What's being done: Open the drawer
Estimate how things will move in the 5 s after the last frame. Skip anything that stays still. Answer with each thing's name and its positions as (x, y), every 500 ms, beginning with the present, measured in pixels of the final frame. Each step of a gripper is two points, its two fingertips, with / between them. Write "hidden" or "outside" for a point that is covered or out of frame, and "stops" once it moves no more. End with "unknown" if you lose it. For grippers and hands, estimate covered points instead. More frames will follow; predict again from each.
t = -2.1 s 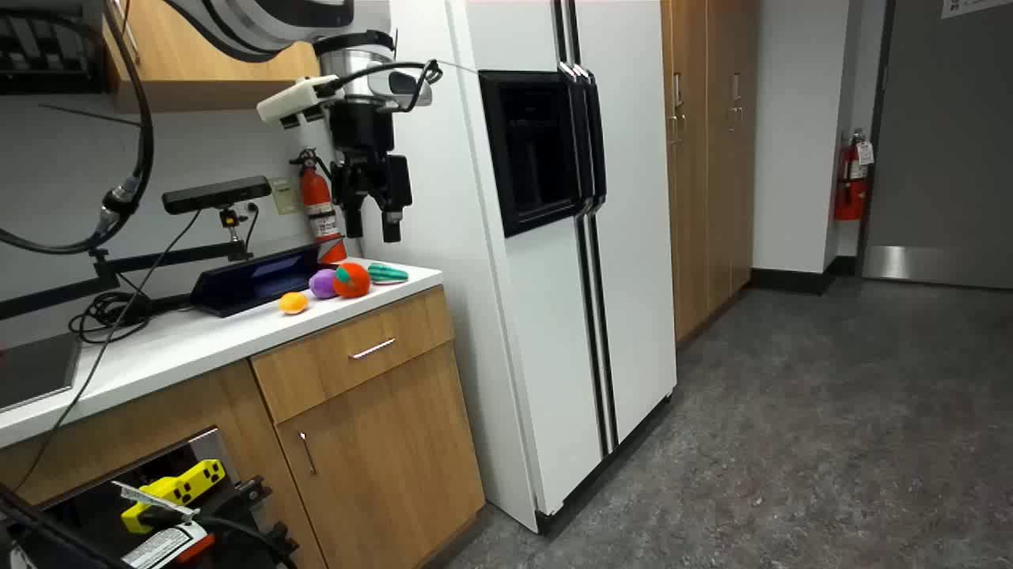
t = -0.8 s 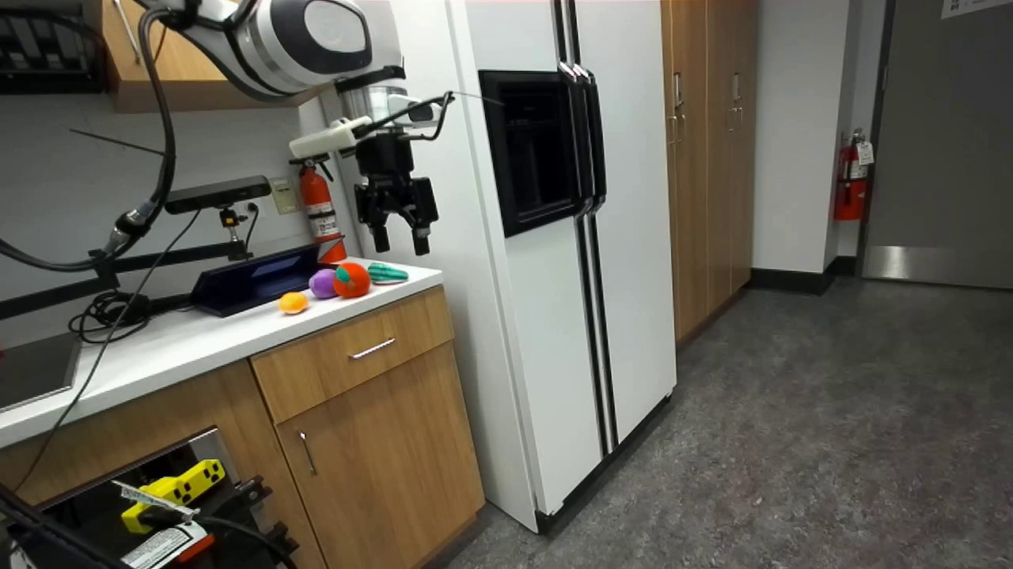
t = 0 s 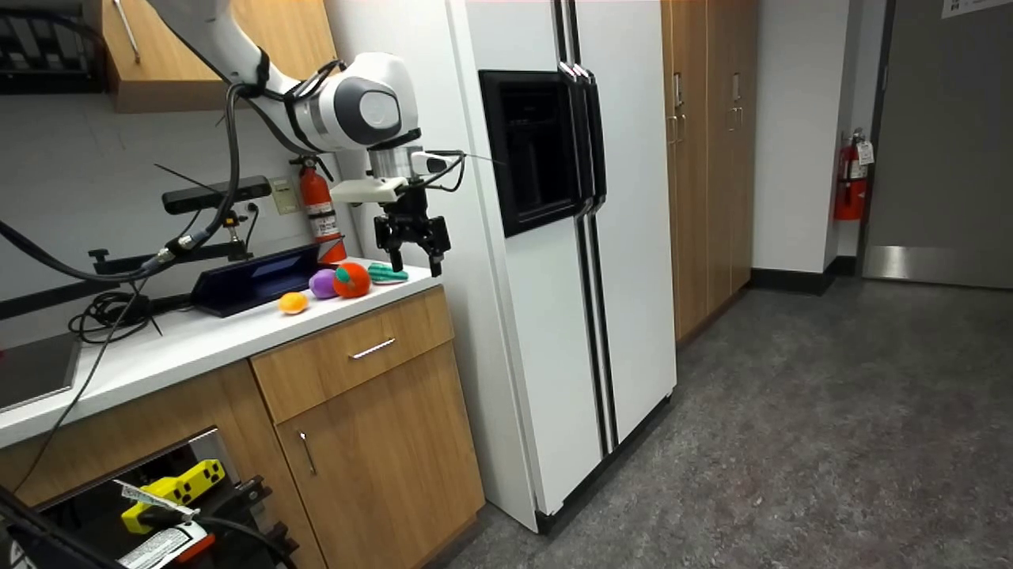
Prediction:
gripper: (436, 275)/(401, 271) (438, 277)/(403, 273) (436, 299)/(402, 293) (425, 324)/(392, 312) (411, 334)/(379, 317) (412, 347)/(379, 330) (409, 353)/(377, 335) (403, 361)/(372, 342) stops

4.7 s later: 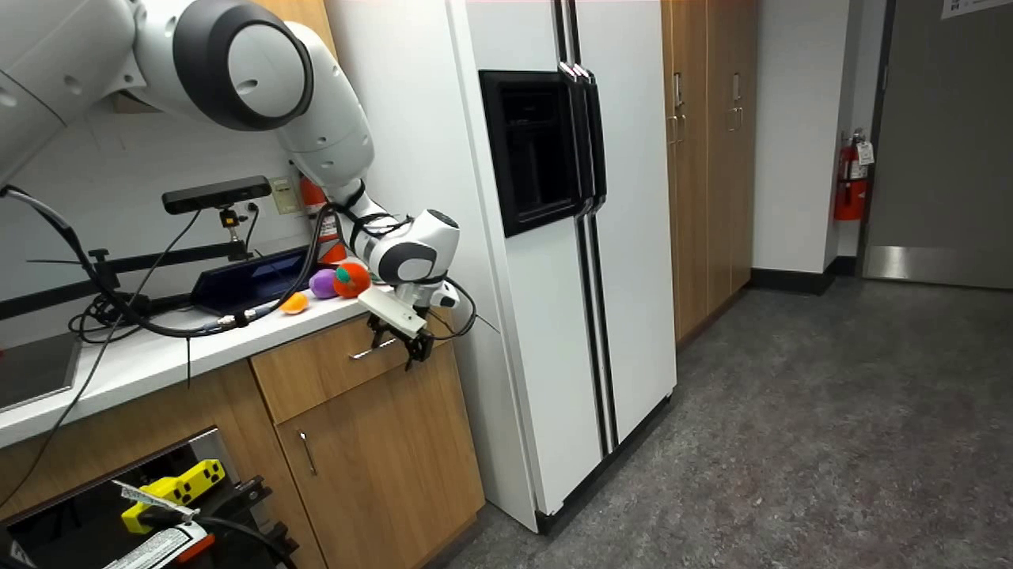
wooden drawer with metal handle: (355, 352) (355, 352) (356, 354) (360, 356) (362, 357) (362, 357) (362, 357) (362, 357) (362, 357) (364, 358) (376, 367)
gripper: (407, 368)/(377, 347) (404, 369)/(374, 348) (405, 371)/(375, 349) (416, 374)/(385, 351) (451, 380)/(419, 357) (441, 343)/(412, 328) (396, 306)/(387, 303) (376, 301)/(376, 301) (368, 305)/(368, 305) (372, 316)/(371, 316) (391, 324)/(390, 324)

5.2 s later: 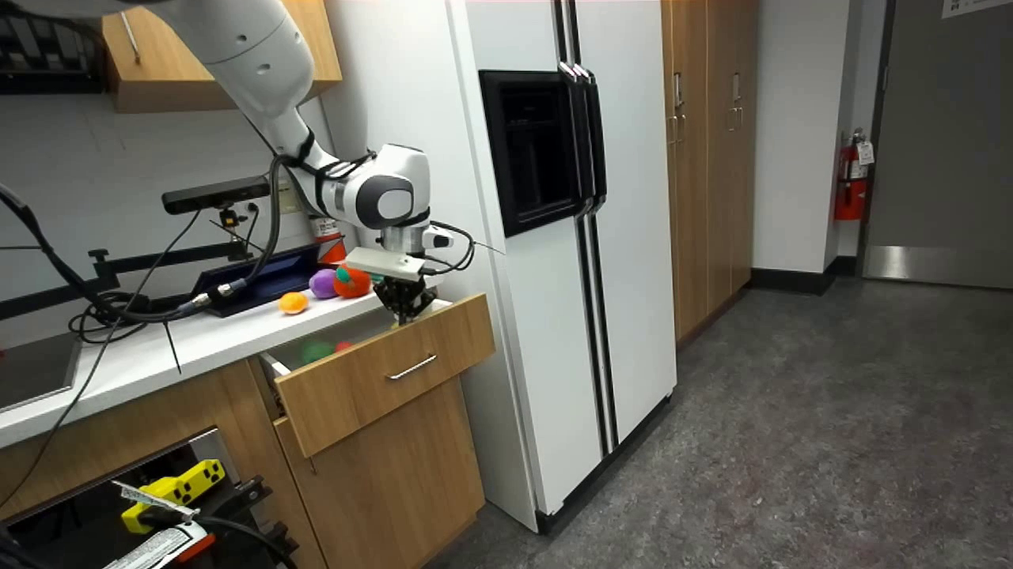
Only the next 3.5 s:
wooden drawer with metal handle: (381, 371) (402, 387) (411, 394) stops
gripper: (405, 329)/(404, 329) (437, 354)/(437, 354) (432, 366)/(432, 366) (414, 324)/(414, 324) (408, 284)/(407, 284) (417, 269)/(402, 272) (421, 257)/(386, 262) (420, 258)/(382, 261)

